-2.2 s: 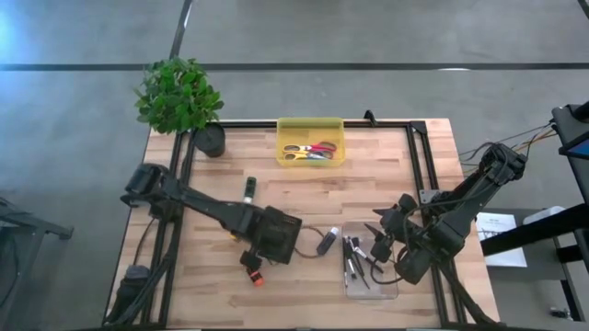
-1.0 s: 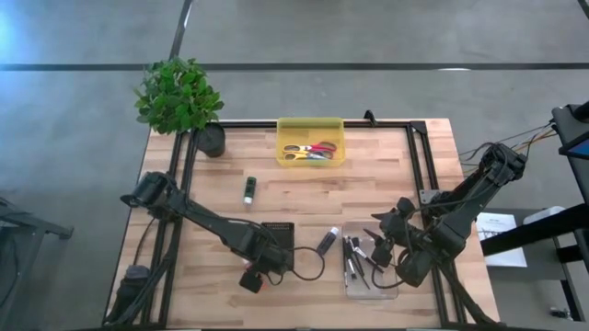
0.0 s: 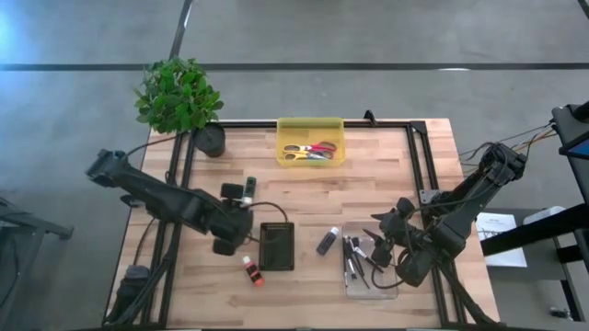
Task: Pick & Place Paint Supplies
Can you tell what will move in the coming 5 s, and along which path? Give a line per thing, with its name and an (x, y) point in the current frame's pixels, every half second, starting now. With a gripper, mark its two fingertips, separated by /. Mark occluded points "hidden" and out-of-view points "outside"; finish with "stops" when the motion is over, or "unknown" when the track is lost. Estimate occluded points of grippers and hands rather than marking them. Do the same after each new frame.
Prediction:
yellow paint bottle: hidden hidden hidden (242, 214) (266, 207) (279, 215) (288, 223) (291, 225) stops
robot's left gripper: (246, 212)/(244, 223) (239, 220)/(235, 240) (238, 224)/(236, 239) (241, 219)/(239, 227) (259, 201)/(259, 211) (264, 209)/(264, 219) (278, 218)/(277, 230) stops
robot's right gripper: (364, 230)/(371, 216) (364, 231)/(371, 217) (363, 231)/(370, 218) (362, 232)/(368, 219) (348, 236)/(353, 220) (332, 234)/(336, 219) (317, 231)/(318, 214) (315, 232)/(316, 215) (299, 234)/(299, 218) stops

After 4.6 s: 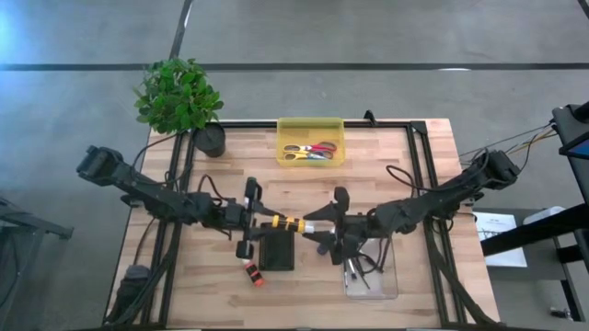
yellow paint bottle: (294, 224) (293, 225) (293, 225) (293, 223) (298, 216) (301, 214) hidden hidden (283, 232) stops
robot's left gripper: (283, 218)/(282, 229) (283, 218)/(282, 230) (283, 218)/(282, 230) (283, 216)/(282, 231) (263, 176)/(271, 205) (252, 169)/(262, 195) (229, 158)/(242, 182) stops
robot's right gripper: (301, 232)/(302, 216) (304, 235)/(305, 220) (304, 233)/(305, 221) (305, 231)/(305, 223) (310, 226)/(311, 219) (307, 219)/(305, 211) (295, 226)/(292, 219) (290, 229)/(287, 223) stops

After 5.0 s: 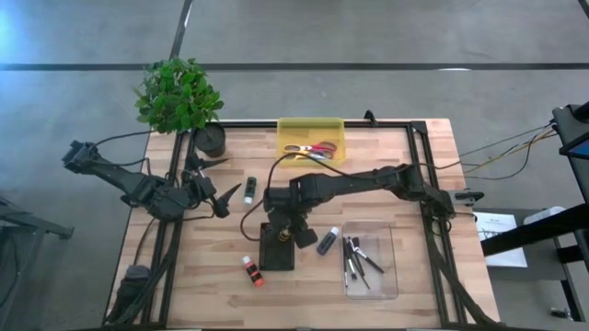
yellow paint bottle: (284, 234) (286, 234) (284, 236) (278, 244) (273, 255) stops
robot's right gripper: (289, 231)/(286, 226) (290, 231)/(287, 225) (291, 233)/(286, 223) (286, 233)/(280, 220) (285, 233)/(280, 220) (316, 253)/(310, 238) (327, 257)/(321, 244) (323, 254)/(315, 241) (319, 252)/(312, 240) (312, 249)/(305, 236) (318, 253)/(311, 240)

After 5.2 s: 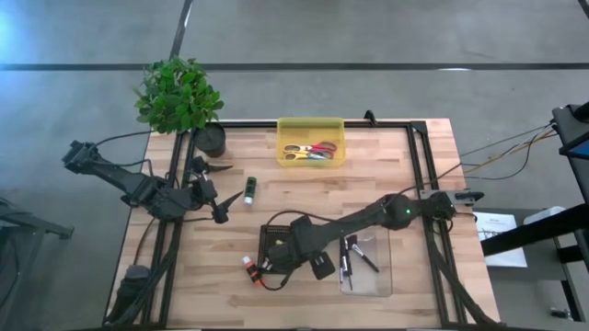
robot's left gripper: (233, 166)/(243, 191) (233, 166)/(243, 191) (233, 167)/(244, 191) (233, 167)/(244, 191) (233, 167)/(244, 192) (234, 167)/(244, 192) (234, 167)/(244, 192) (234, 168)/(244, 193) (242, 163)/(254, 184) (247, 174)/(258, 183) (250, 183)/(258, 189)
robot's right gripper: (319, 253)/(312, 240) (324, 252)/(318, 239) (321, 246)/(318, 240) (297, 242)/(293, 234) (274, 253)/(270, 245) (270, 265)/(264, 257) (270, 262)/(263, 252) (275, 269)/(265, 253) (292, 283)/(284, 266) (300, 296)/(293, 277) (302, 304)/(295, 285)

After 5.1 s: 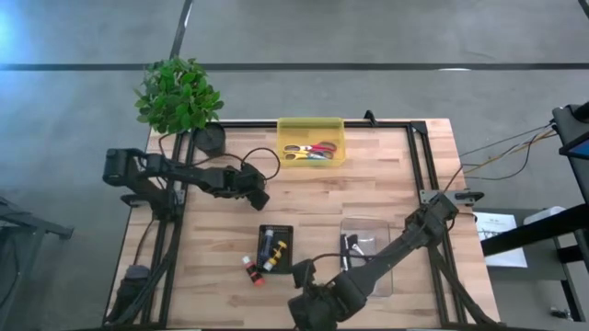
robot's left gripper: (250, 185)/(257, 191) (251, 187)/(256, 192) (267, 191)/(271, 198) (279, 228)/(279, 237) (278, 236)/(277, 246) (279, 231)/(277, 248) (253, 284)/(241, 301) (248, 252)/(243, 270) (248, 255)/(243, 269) (248, 264)/(244, 275) (250, 267)/(246, 277)
robot's right gripper: (302, 305)/(295, 286) (303, 308)/(297, 289) (307, 306)/(301, 287) (309, 300)/(304, 281) (309, 300)/(304, 281) (309, 301)/(305, 282) (316, 308)/(312, 288) (314, 318)/(310, 298) (314, 320)/(310, 300) stops

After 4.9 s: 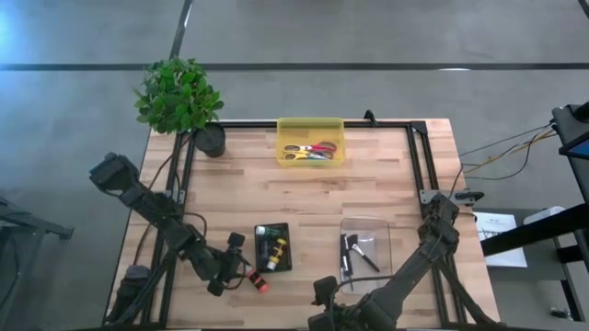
orange paint bottle: (257, 279) (260, 276) (264, 273) (267, 270) (270, 266) (273, 262) (278, 257) (283, 253) stops
robot's left gripper: (250, 267)/(246, 277) (255, 272)/(250, 282) (252, 278)/(249, 285) (259, 267)/(257, 275) (264, 251)/(263, 259) (265, 245)/(262, 264) (262, 230)/(263, 246) (256, 229)/(255, 244) (253, 223)/(250, 238) (247, 215)/(243, 228) (235, 205)/(233, 219)

